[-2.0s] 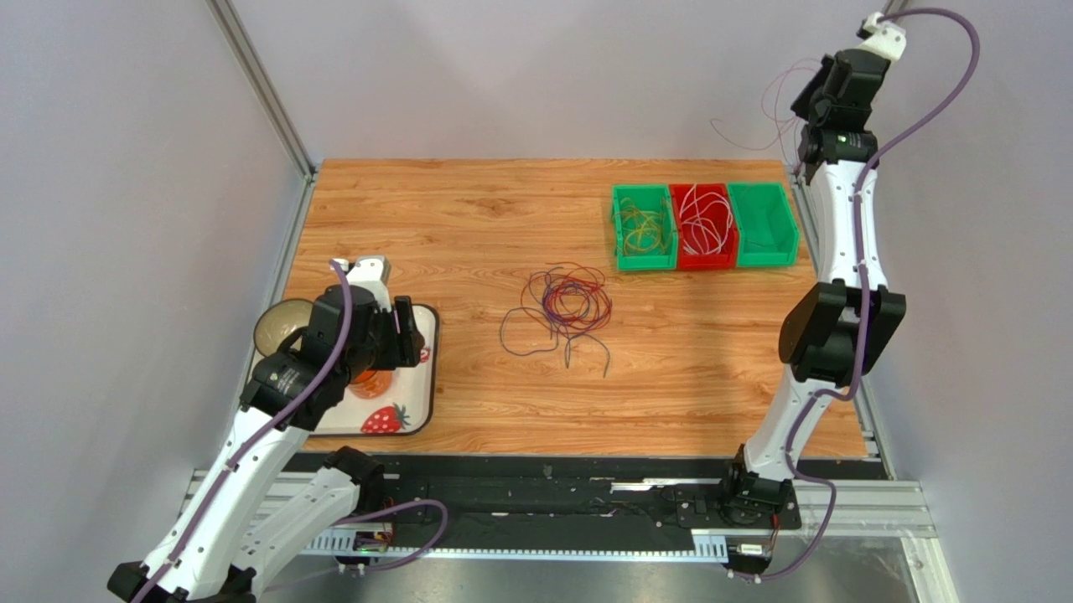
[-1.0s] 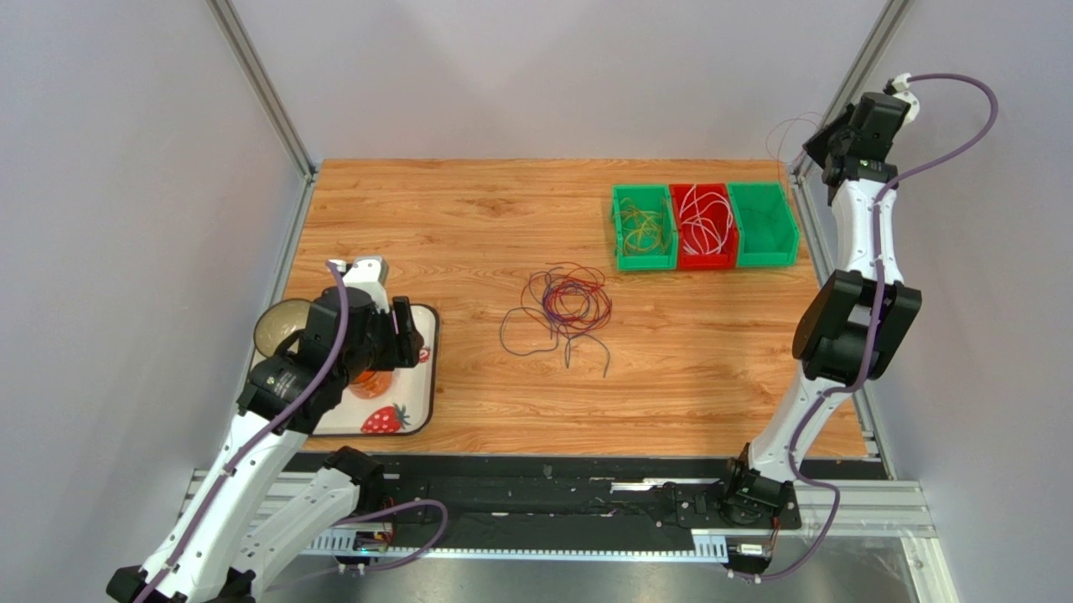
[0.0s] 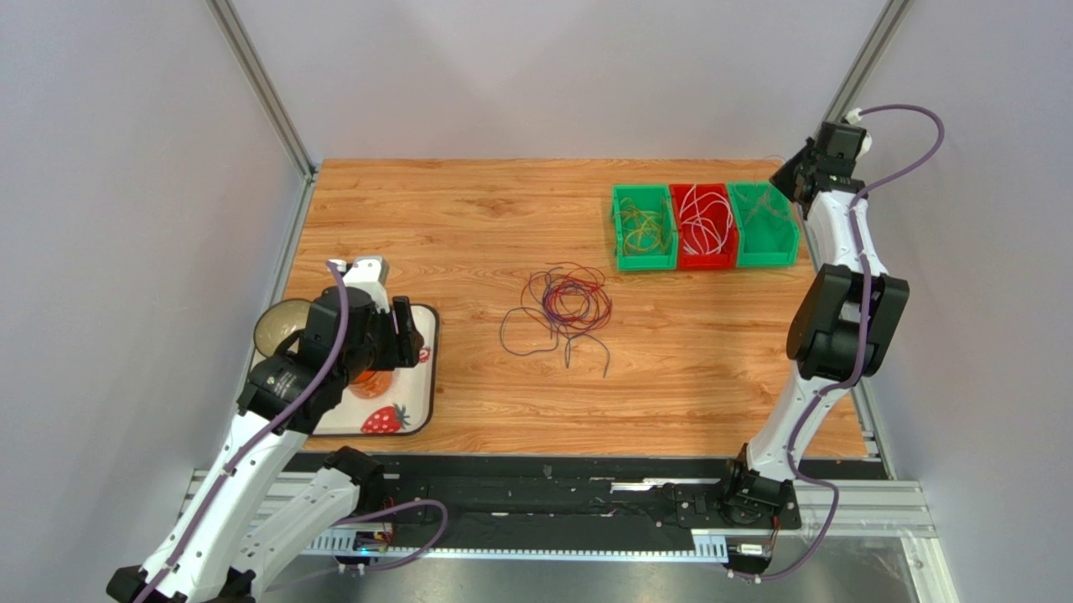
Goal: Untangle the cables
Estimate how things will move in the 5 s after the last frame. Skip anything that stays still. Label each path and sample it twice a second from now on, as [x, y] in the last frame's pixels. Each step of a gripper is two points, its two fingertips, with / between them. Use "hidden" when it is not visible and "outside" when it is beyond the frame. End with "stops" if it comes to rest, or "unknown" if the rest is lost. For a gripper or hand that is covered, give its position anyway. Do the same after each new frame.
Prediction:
robot's right gripper: [777, 180]/[777, 180] [753, 187]/[753, 187] [747, 186]/[747, 186] [766, 205]/[766, 205] [761, 199]/[761, 199] [794, 208]/[794, 208] [790, 198]/[790, 198] [782, 204]/[782, 204] [792, 202]/[792, 202] [770, 215]/[770, 215] [755, 213]/[755, 213]

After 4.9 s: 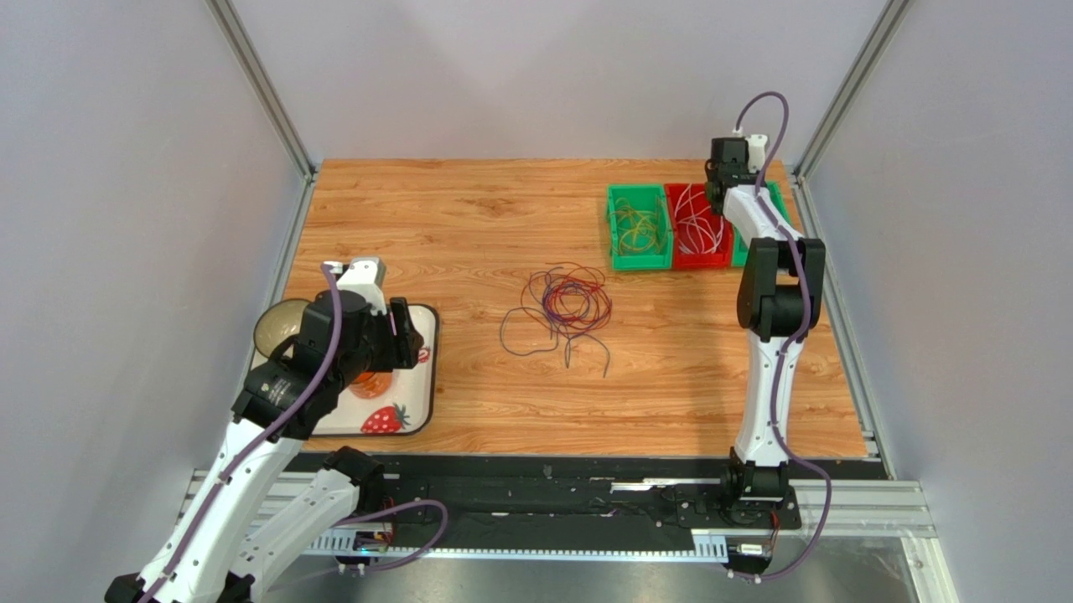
robot's right gripper: [757, 213]/[757, 213] [752, 219]/[756, 220] [752, 197]/[770, 201] [780, 190]/[800, 201] [771, 192]/[787, 202] [782, 192]/[786, 194] [774, 187]/[774, 187] [749, 199]/[749, 199] [750, 234]/[751, 234] [758, 204]/[773, 212] [772, 195]/[790, 206]

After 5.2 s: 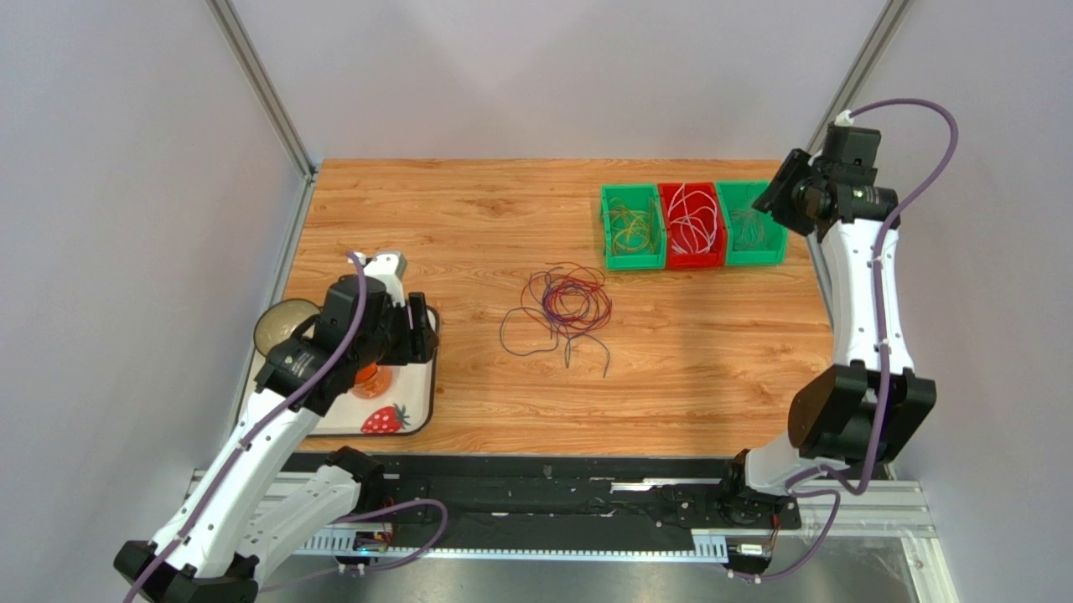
blue cable: [568, 301] [568, 301] [568, 301] [568, 301] [568, 301] [568, 301] [563, 292] [547, 268] [546, 232] [570, 233] [564, 309]
robot's left gripper: [406, 340]/[436, 340] [466, 329]/[491, 330] [517, 287]/[540, 289] [545, 289]/[565, 296] [525, 274]/[548, 280] [525, 280]/[535, 281] [535, 274]/[535, 274] [522, 188]/[522, 188] [502, 141]/[502, 141] [513, 154]/[513, 154] [549, 247]/[549, 247]
robot's right gripper: [756, 205]/[775, 216] [681, 268]/[701, 276] [642, 305]/[660, 311] [644, 307]/[662, 312] [644, 314]/[662, 319] [644, 315]/[662, 320] [645, 316]/[663, 320] [645, 316]/[662, 321] [650, 311]/[668, 316] [670, 302]/[690, 307] [662, 302]/[682, 302]

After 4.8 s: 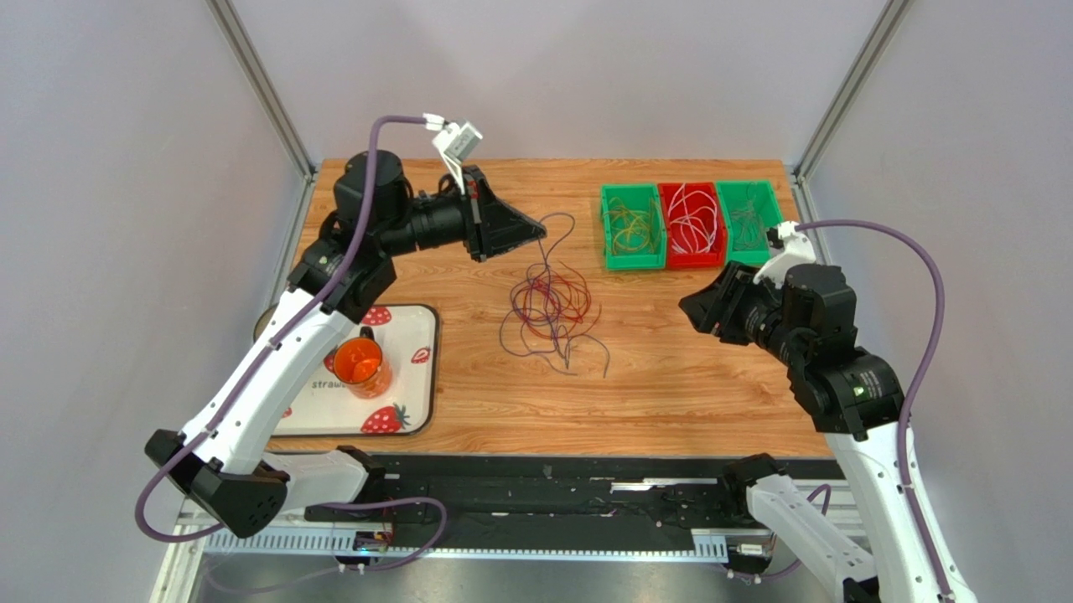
blue cable: [555, 301] [583, 325] [577, 322] [598, 321] [586, 316] [598, 292] [651, 250] [690, 225] [743, 196] [759, 185] [770, 197]
robot's left gripper: [545, 230]/[545, 230] [556, 261]/[556, 261] [568, 267]/[568, 267] [577, 263]/[577, 263] [581, 263]/[581, 263] [553, 263]/[568, 287] [455, 323]/[488, 341] [417, 361]/[454, 372] [413, 358]/[451, 367] stops
robot's right gripper: [681, 302]/[702, 305] [638, 296]/[652, 285] [624, 276]/[632, 258] [607, 268]/[613, 248] [598, 259]/[598, 259] [621, 221]/[621, 221] [678, 169]/[678, 169] [737, 148]/[737, 148] [790, 109]/[790, 109] [830, 100]/[830, 100] [827, 103]/[827, 103]

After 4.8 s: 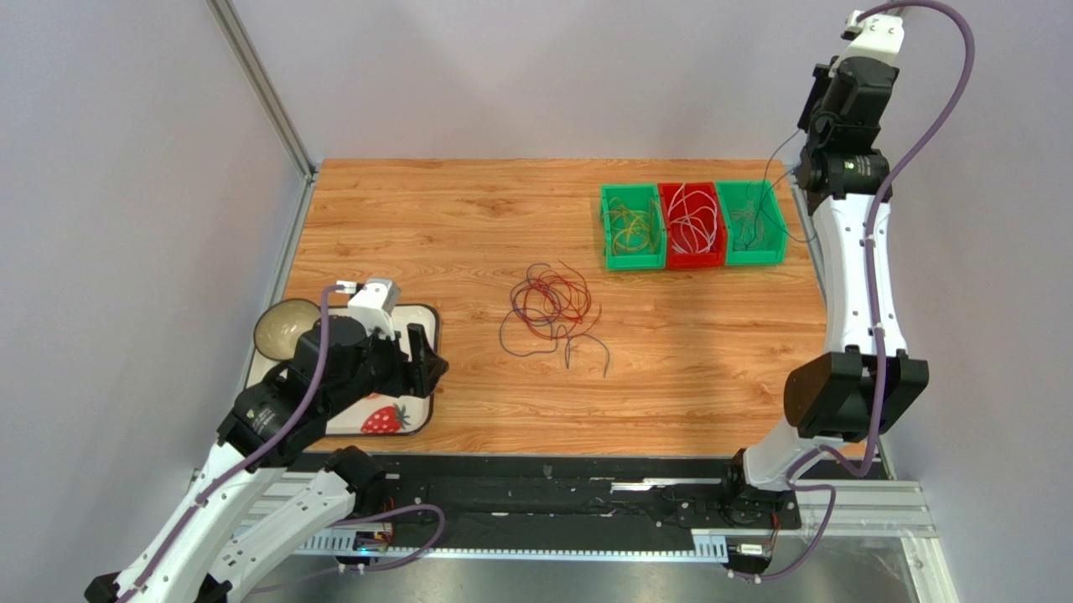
blue cable: [778, 198] [760, 196] [755, 205] [753, 217] [751, 222] [750, 224] [749, 225] [749, 226] [747, 227] [746, 228] hidden
robot's left gripper: [409, 357]/[447, 363] [408, 358]/[446, 364] [408, 357]/[445, 363] [407, 357]/[444, 363] [406, 357]/[443, 363] [406, 357]/[443, 363] [406, 358]/[443, 363] [406, 358]/[443, 363] [400, 357]/[441, 363] [361, 342]/[398, 344] [180, 285]/[181, 315]
robot's right gripper: [833, 98]/[833, 98] [819, 108]/[819, 108] [816, 118]/[816, 118] [794, 153]/[794, 153] [762, 186]/[762, 186] [744, 201]/[744, 201] [748, 226]/[748, 226] [737, 231]/[737, 231] [731, 234]/[740, 240] [744, 206]/[757, 214] [696, 257]/[711, 263]

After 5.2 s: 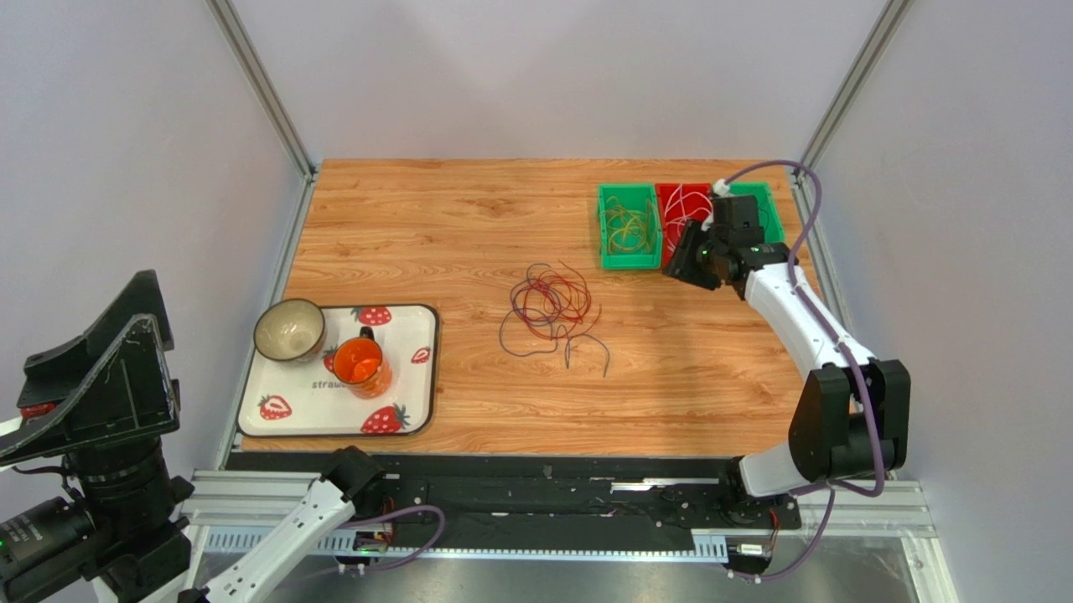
robot's left gripper: [143, 269]/[142, 309] [94, 274]/[99, 331] [56, 305]/[84, 389] [69, 341]/[152, 435] [83, 356]/[183, 444] [116, 373]/[230, 453] [131, 388]/[244, 465] [120, 411]/[238, 488] [134, 417]/[255, 489] [136, 415]/[256, 486] [143, 416]/[260, 491]
robot's right gripper: [664, 272]/[679, 277] [628, 286]/[643, 289] [609, 292]/[623, 293] [580, 294]/[595, 293] [574, 296]/[589, 294] [563, 291]/[577, 288] [554, 288]/[568, 285] [534, 267]/[548, 264] [536, 277]/[551, 273] [532, 283]/[545, 279] [535, 281]/[535, 281]

